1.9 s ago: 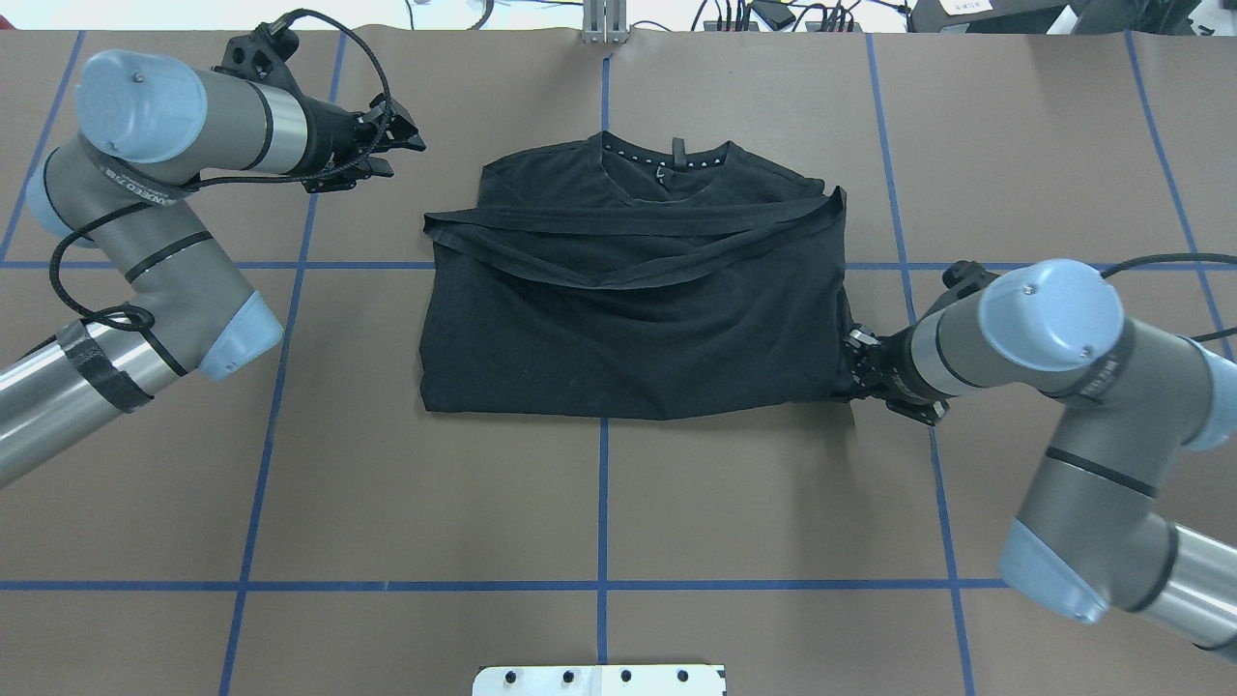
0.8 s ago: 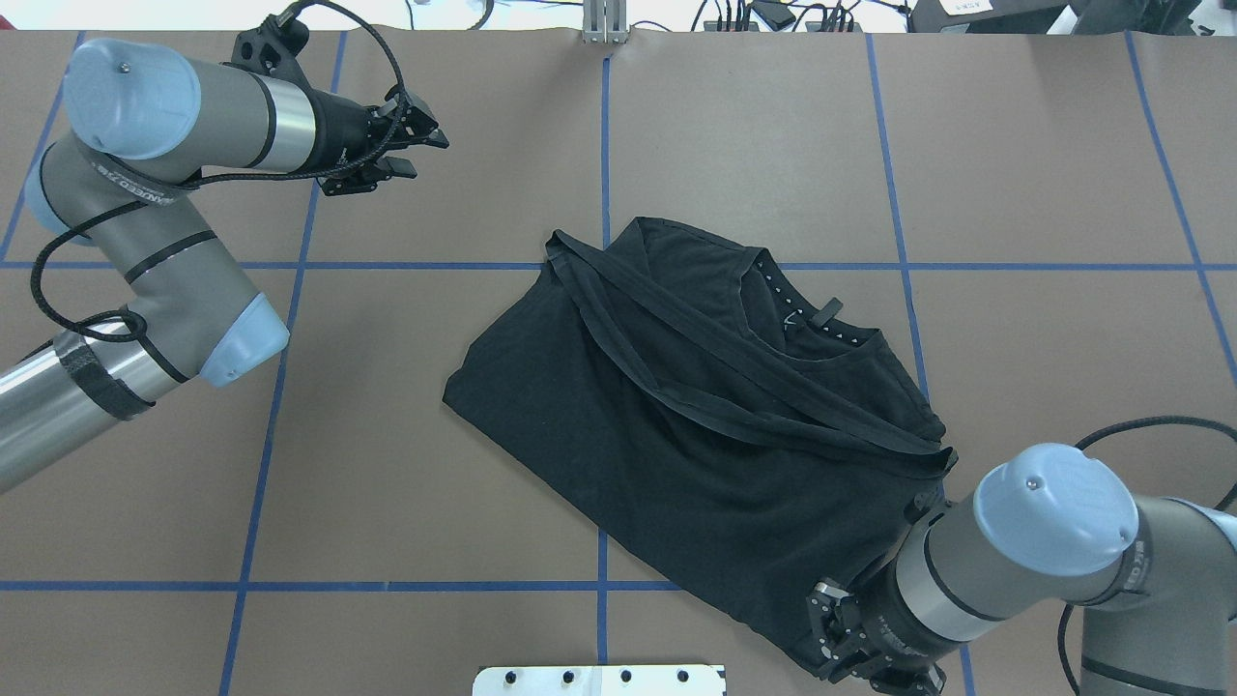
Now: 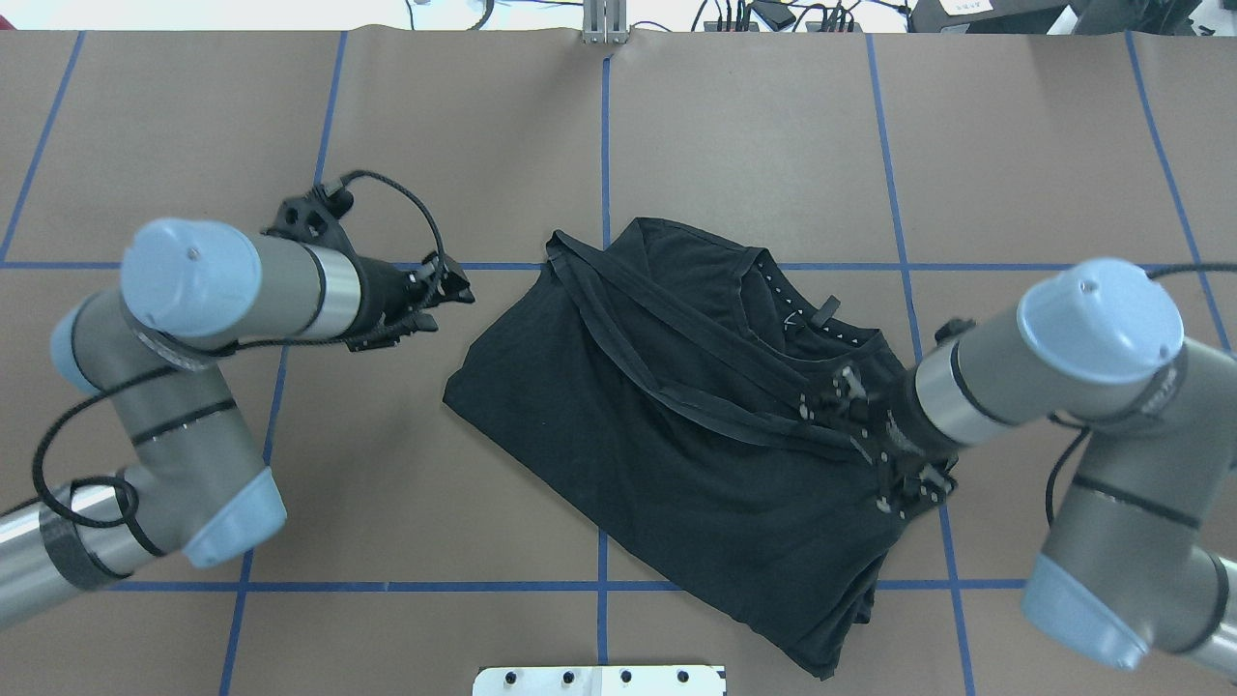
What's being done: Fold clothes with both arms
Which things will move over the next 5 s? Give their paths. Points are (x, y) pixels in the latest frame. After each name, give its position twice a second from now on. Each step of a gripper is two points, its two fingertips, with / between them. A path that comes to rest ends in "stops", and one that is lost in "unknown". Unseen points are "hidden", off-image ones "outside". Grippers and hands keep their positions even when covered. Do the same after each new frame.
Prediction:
black t-shirt: (711, 429) (711, 429) (711, 429) (711, 429) (711, 429) (711, 429) (711, 429) (694, 404) (667, 365) (640, 326) (630, 312)
robot's left gripper: (434, 318)/(468, 293) (450, 389)/(482, 368) (446, 398)/(478, 377) (442, 399)/(474, 379) (438, 401)/(470, 380) (440, 400)/(466, 382) (458, 390)/(459, 389) (453, 343)/(453, 343) (466, 194)/(466, 193) (499, 111)/(500, 110) (489, 94)/(513, 79)
robot's right gripper: (799, 438)/(856, 506) (812, 334)/(865, 398) (816, 325)/(868, 389) (817, 323)/(869, 386) (818, 323)/(870, 387) (818, 323)/(870, 386) (819, 323)/(871, 386) (821, 318)/(873, 382) (825, 310)/(877, 372) (826, 304)/(878, 366) (797, 289)/(848, 349)

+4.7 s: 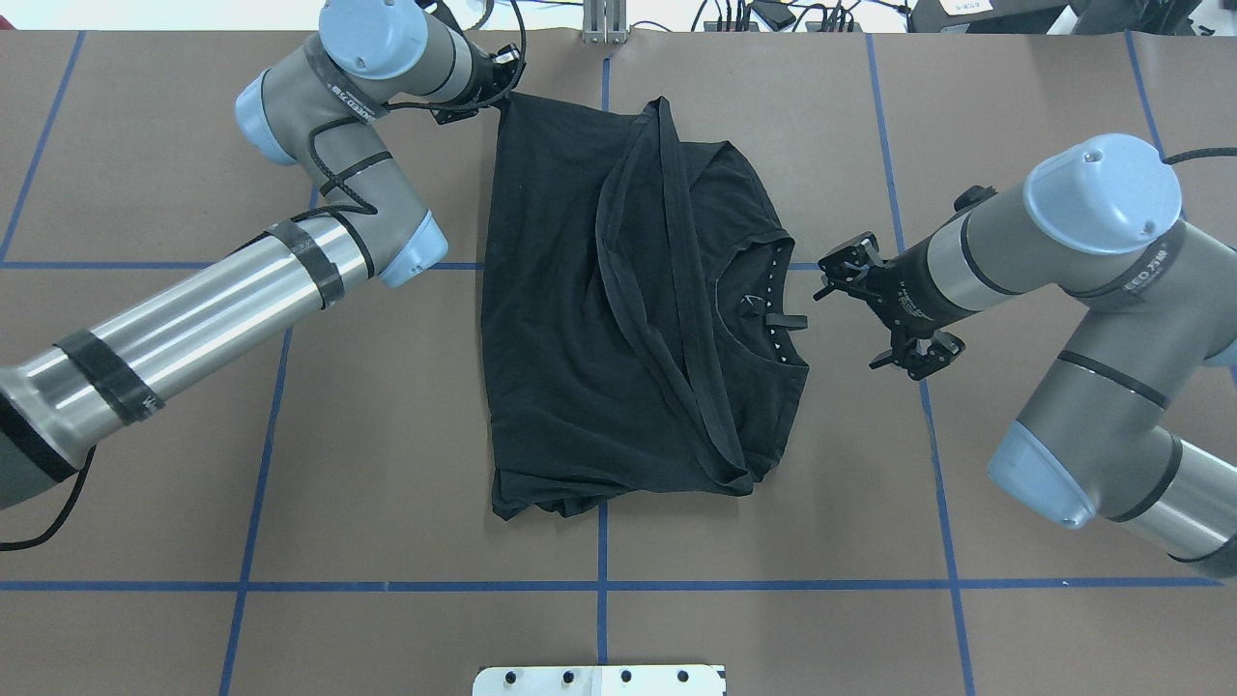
robot's left gripper: (501, 101)/(502, 100) (486, 86)/(521, 64) (461, 113)/(501, 88) (416, 147)/(456, 122) (407, 153)/(447, 128) (407, 153)/(446, 128) (407, 154)/(446, 129) (407, 155)/(447, 129) (403, 158)/(442, 133) stops
robot's right gripper: (821, 299)/(872, 361) (773, 291)/(824, 349) (716, 325)/(776, 369) (688, 390)/(750, 397) (693, 430)/(747, 422) (727, 441)/(746, 437) (744, 447)/(744, 447) (729, 460)/(749, 456) (708, 468)/(760, 456) (721, 469)/(735, 465) (741, 454)/(741, 453)

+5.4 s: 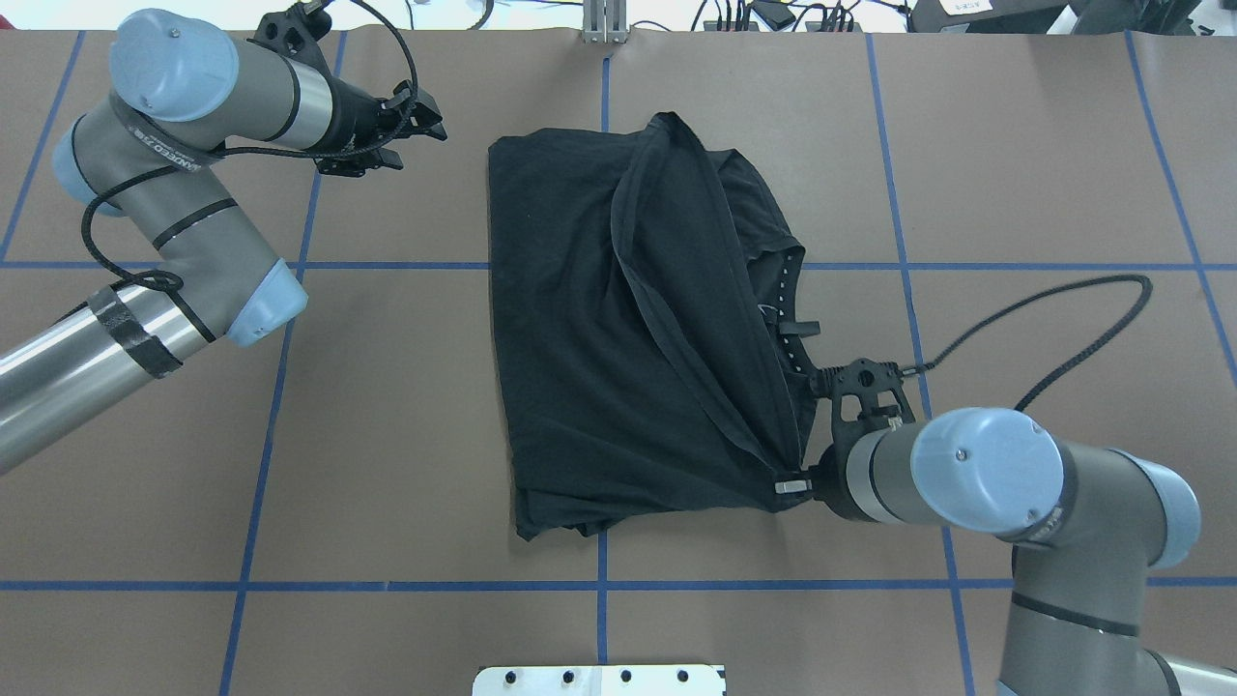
black t-shirt: (644, 331) (659, 354) stops
robot's left gripper: (400, 161)/(440, 134) (401, 159)/(442, 133) (388, 167)/(429, 141) (338, 211)/(378, 186) (306, 235)/(346, 210) (301, 239)/(341, 214) stops
robot's right gripper: (795, 481)/(796, 481) (804, 529)/(806, 529) (776, 519)/(823, 520) (693, 416)/(767, 416) (631, 331)/(694, 326) (623, 292)/(670, 284) (627, 292)/(668, 285) (641, 291)/(659, 288) (656, 278)/(656, 278) (722, 298)/(723, 298) (754, 300)/(754, 300)

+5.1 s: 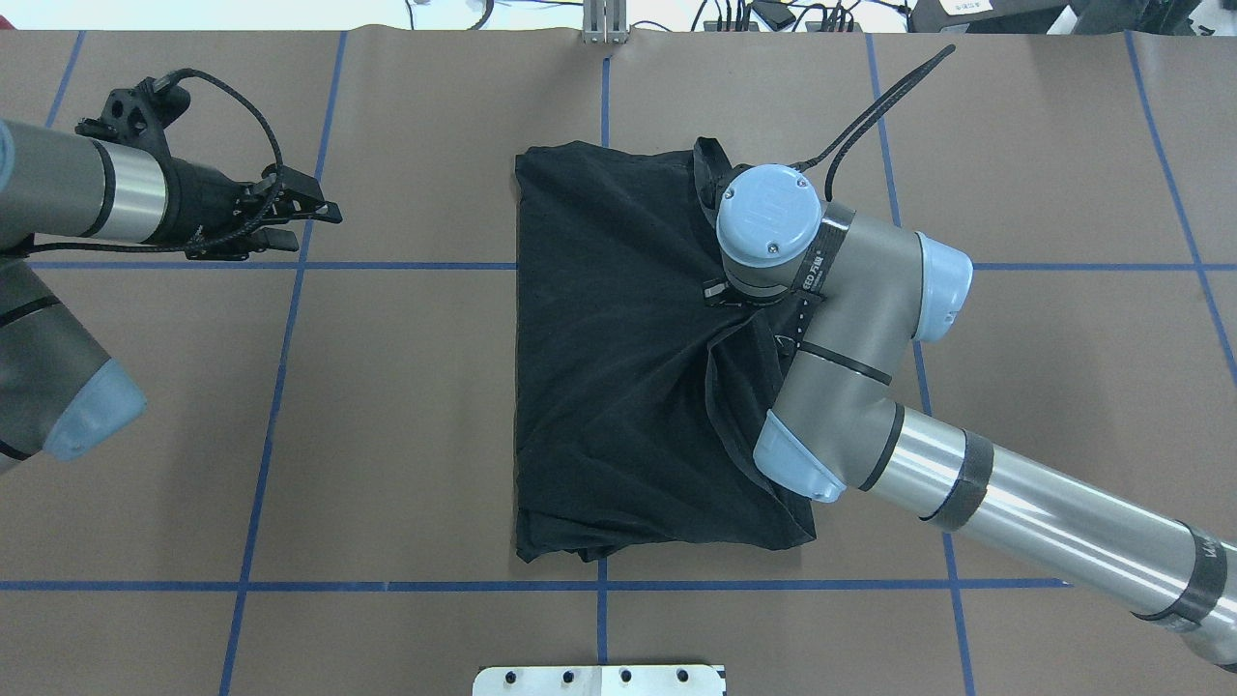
robot's right gripper: (758, 300)/(758, 300) (773, 293)/(774, 293) (746, 293)/(792, 283) (718, 331)/(791, 319) (719, 380)/(769, 371) (720, 394)/(761, 388) (738, 394)/(738, 394) (762, 397)/(762, 397) (784, 388)/(784, 388) (784, 385)/(795, 382) (762, 389)/(829, 385)

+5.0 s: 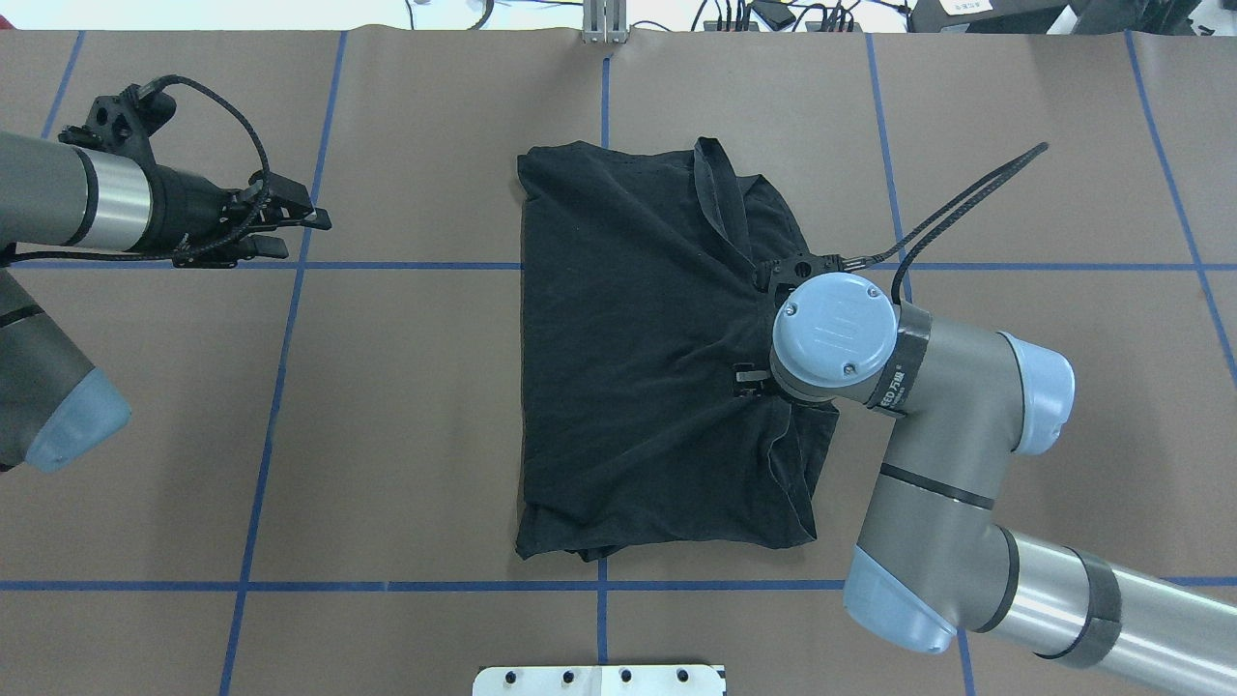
robot's left gripper: (287, 247)/(327, 221) (282, 245)/(323, 219) (282, 236)/(322, 210) (283, 230)/(323, 204) (283, 227)/(323, 200) (280, 228)/(320, 201) (278, 228)/(318, 202) (269, 232)/(309, 205) (262, 235)/(302, 208) stops
robot's right gripper: (765, 389)/(826, 384) (731, 405)/(803, 435) (717, 422)/(775, 473) (745, 455)/(799, 513) (770, 469)/(824, 527) (761, 466)/(812, 524) (764, 468)/(812, 524) (768, 466)/(814, 519) (770, 466)/(814, 516) (770, 471)/(809, 515) (776, 482)/(799, 508)

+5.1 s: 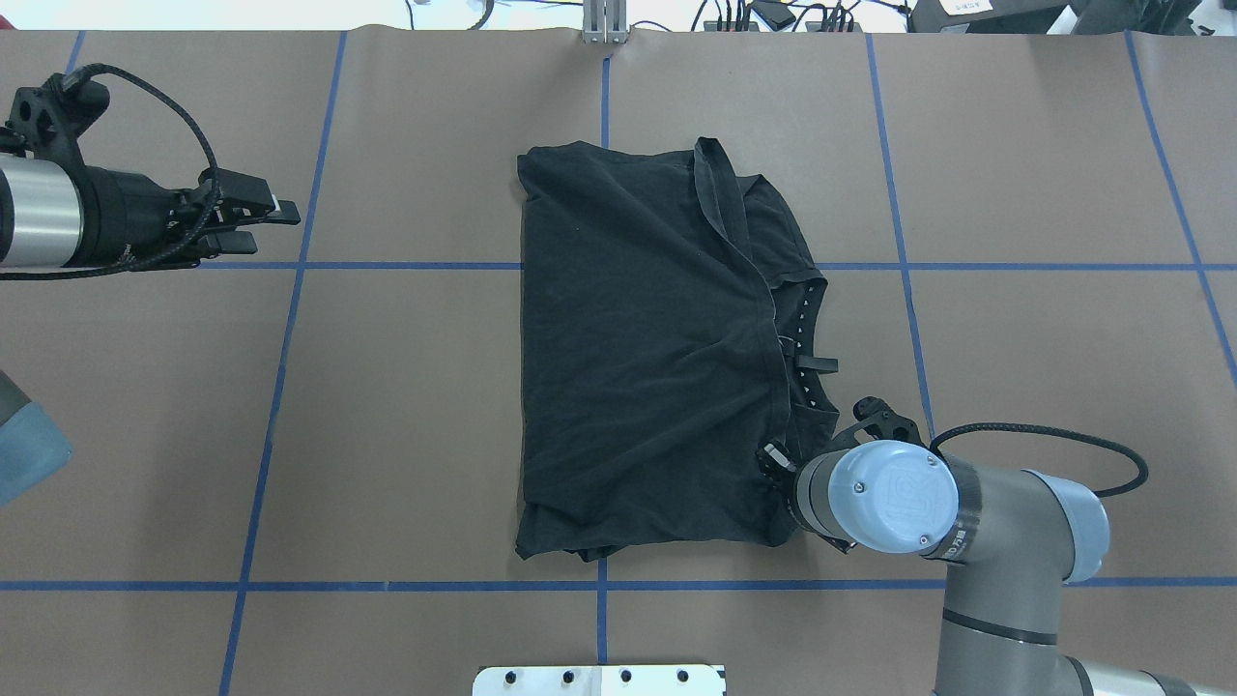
robot's left gripper: (255, 241)/(295, 215) (254, 242)/(294, 215) (256, 241)/(296, 213) (331, 299)/(364, 258) (413, 438)/(446, 399) (461, 515)/(495, 480) (495, 562)/(533, 530) (509, 565)/(546, 534) (517, 571)/(553, 542) (523, 572)/(551, 550) (538, 562)/(540, 560)
robot's right gripper: (779, 486)/(795, 504) (784, 492)/(788, 496) (794, 502)/(797, 506) (792, 511)/(796, 515) (794, 509)/(798, 513) (796, 508)/(799, 512) stops

